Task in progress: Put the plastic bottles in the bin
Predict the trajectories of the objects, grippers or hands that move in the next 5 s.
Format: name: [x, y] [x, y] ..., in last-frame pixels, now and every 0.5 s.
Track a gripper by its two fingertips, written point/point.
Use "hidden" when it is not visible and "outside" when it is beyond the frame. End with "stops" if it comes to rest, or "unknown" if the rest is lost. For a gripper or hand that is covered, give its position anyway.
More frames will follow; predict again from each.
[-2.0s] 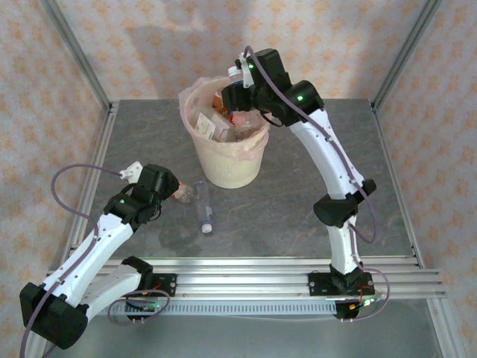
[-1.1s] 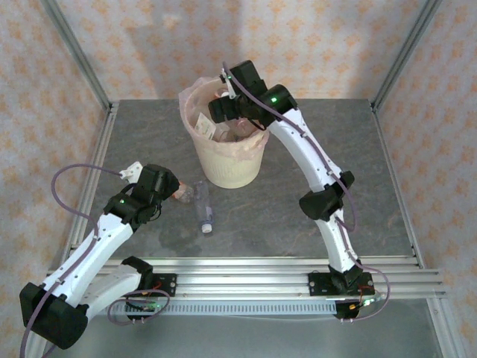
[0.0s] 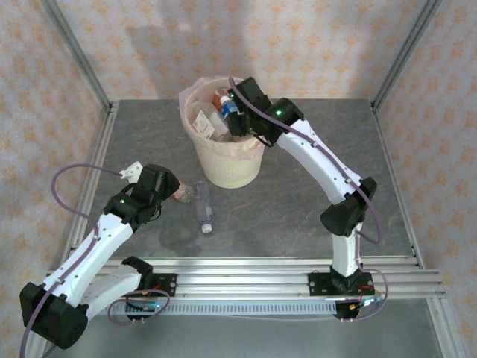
orange-label bottle: [176, 189] [176, 189] [175, 190] [173, 191] [171, 192] [167, 189] [170, 179] [192, 147] [215, 114] [231, 92] [231, 97]
robot's left gripper: [144, 195]/[167, 178] [144, 194]/[168, 177] [144, 192]/[166, 174] [156, 196]/[176, 178] [161, 200]/[180, 183] [163, 200]/[177, 187] [156, 183]/[168, 173] [153, 127]/[166, 116] [206, 100]/[220, 90] [215, 105]/[236, 93] [208, 105]/[228, 94]
robot's right gripper: [235, 123]/[246, 120] [233, 111]/[248, 108] [234, 116]/[265, 111] [264, 130]/[297, 129] [268, 134]/[300, 136] [267, 135]/[299, 137] [268, 136]/[299, 139] [276, 134]/[308, 139] [277, 133]/[309, 138] stops

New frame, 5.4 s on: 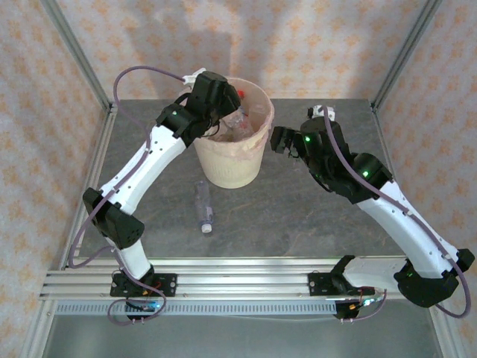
orange-label bottle: [231, 101] [235, 103] [239, 105] [241, 107] [244, 108] [244, 106] [247, 101] [250, 98] stops
robot's left gripper: [212, 105]/[230, 95] [221, 103]/[237, 94] [228, 103]/[240, 96] [227, 103]/[240, 95] [188, 100]/[199, 89] [171, 112]/[186, 97] [166, 116]/[181, 100] [161, 122]/[180, 103] [155, 138]/[178, 117] [156, 150]/[181, 132] [168, 185]/[194, 175]
robot's right gripper: [280, 132]/[312, 137] [275, 133]/[306, 138] [268, 124]/[300, 129] [260, 113]/[290, 115] [254, 126]/[280, 126] [254, 112]/[280, 112] [265, 100]/[291, 101] [255, 93]/[280, 94] [250, 82]/[274, 83] [248, 87]/[271, 88] [241, 93]/[270, 93]

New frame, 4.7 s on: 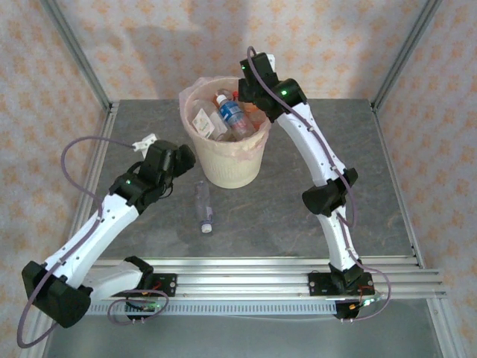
slim clear bottle with white cap: [203, 206] [203, 206] [203, 206] [201, 207] [195, 207] [184, 199] [161, 172] [165, 135] [183, 98] [205, 91] [220, 95]
robot's left gripper: [160, 167]/[185, 152] [173, 194]/[200, 185] [183, 200]/[208, 194] [187, 205]/[209, 201] [185, 206]/[197, 202] [176, 195]/[187, 191] [154, 166]/[165, 160] [158, 126]/[169, 120] [175, 85]/[186, 78] [208, 73]/[219, 67] [211, 86]/[223, 79]
robot's right gripper: [247, 89]/[270, 89] [245, 85]/[277, 87] [268, 106]/[301, 109] [292, 115]/[325, 122] [292, 119]/[324, 127] [302, 136]/[332, 146] [315, 148]/[345, 162] [322, 155]/[351, 170] [327, 158]/[356, 174] [333, 160]/[362, 177] [334, 160]/[363, 178]

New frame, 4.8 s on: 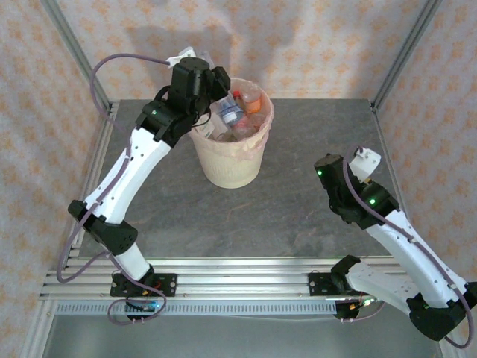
slim clear bottle with white cap: [218, 91] [223, 102] [229, 111] stops
robot's left gripper: [209, 81]/[220, 74] [214, 95]/[227, 87] [207, 101]/[228, 89] [204, 100]/[225, 88] [197, 101]/[218, 89] [188, 88]/[212, 73] [148, 98]/[176, 78] [102, 143]/[129, 120] [111, 174]/[138, 155] [122, 181]/[150, 171] [127, 174]/[155, 167]
robot's right gripper: [335, 160]/[363, 178] [334, 160]/[363, 178] [334, 160]/[363, 178] [334, 160]/[362, 178] [334, 160]/[362, 179] [334, 160]/[362, 179] [334, 160]/[362, 179] [336, 160]/[364, 179] [340, 164]/[369, 181] [344, 168]/[373, 184] [340, 169]/[370, 183]

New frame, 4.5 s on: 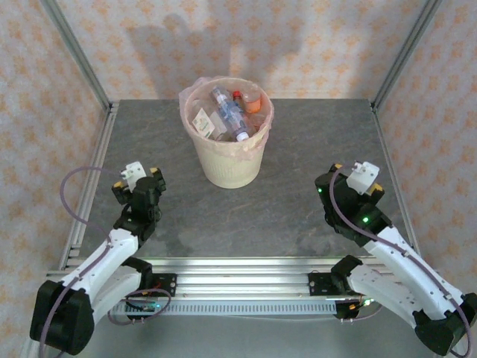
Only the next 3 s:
robot's left gripper: [121, 181]/[149, 171] [128, 174]/[155, 167] [141, 171]/[167, 168] [143, 168]/[169, 165] stops
robot's right gripper: [344, 168]/[373, 184] [340, 169]/[370, 183] [338, 170]/[367, 183] [347, 172]/[374, 185] [335, 168]/[361, 178] [325, 164]/[350, 171] [326, 164]/[350, 171]

